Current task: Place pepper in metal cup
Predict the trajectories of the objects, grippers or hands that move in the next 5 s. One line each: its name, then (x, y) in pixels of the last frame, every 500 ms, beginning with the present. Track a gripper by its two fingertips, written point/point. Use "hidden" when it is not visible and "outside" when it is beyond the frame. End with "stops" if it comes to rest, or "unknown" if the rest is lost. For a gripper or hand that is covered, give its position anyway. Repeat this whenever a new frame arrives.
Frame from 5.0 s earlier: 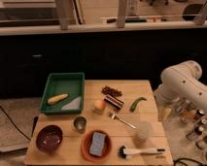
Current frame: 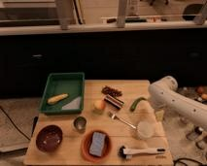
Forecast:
robot's right gripper: (159, 121)/(148, 103) (160, 121)/(149, 103) (160, 121)/(149, 103) (162, 120)/(149, 103) (161, 119)/(146, 102) (154, 115)/(138, 100) (147, 112)/(131, 99) (143, 111)/(128, 98) (142, 110)/(130, 100) (138, 106)/(135, 104) (139, 104)/(138, 104)

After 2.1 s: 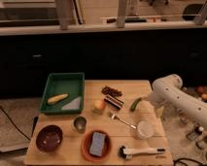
green chili pepper: (137, 103) (137, 103) (137, 103) (137, 103) (137, 103) (139, 103) (139, 103) (137, 104) (136, 105) (134, 105) (132, 106)
robot's right gripper: (158, 118)/(144, 102) (153, 114)/(137, 99) (146, 112)/(130, 98) (143, 111)/(128, 98) (141, 109)/(131, 101) (138, 106)/(136, 104) (139, 104)/(138, 104) (141, 103)/(138, 101) (138, 105)/(136, 103) (136, 105)/(135, 104) (134, 106)/(133, 105)

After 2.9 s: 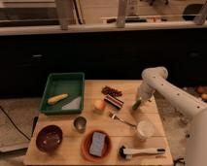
green chili pepper: (139, 103) (138, 104) (136, 104) (134, 105) (133, 106) (131, 107) (130, 108) (128, 109) (126, 110) (125, 111) (123, 111)
robot's right gripper: (139, 104)/(138, 104) (141, 103)/(139, 102) (139, 105)/(136, 103) (137, 105)/(136, 104) (135, 106)/(133, 105) (132, 107)/(131, 106) (129, 108)/(128, 107) (127, 110)/(126, 109) (126, 110)/(124, 109) (124, 111)/(123, 110) (123, 112)/(121, 111)

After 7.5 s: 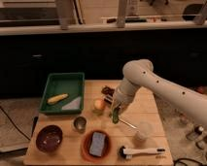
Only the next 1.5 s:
green chili pepper: (116, 114) (115, 113) (113, 114) (103, 118)
robot's right gripper: (116, 114)/(114, 113) (114, 114)/(112, 113) (111, 114)/(110, 113) (102, 118)/(100, 118)

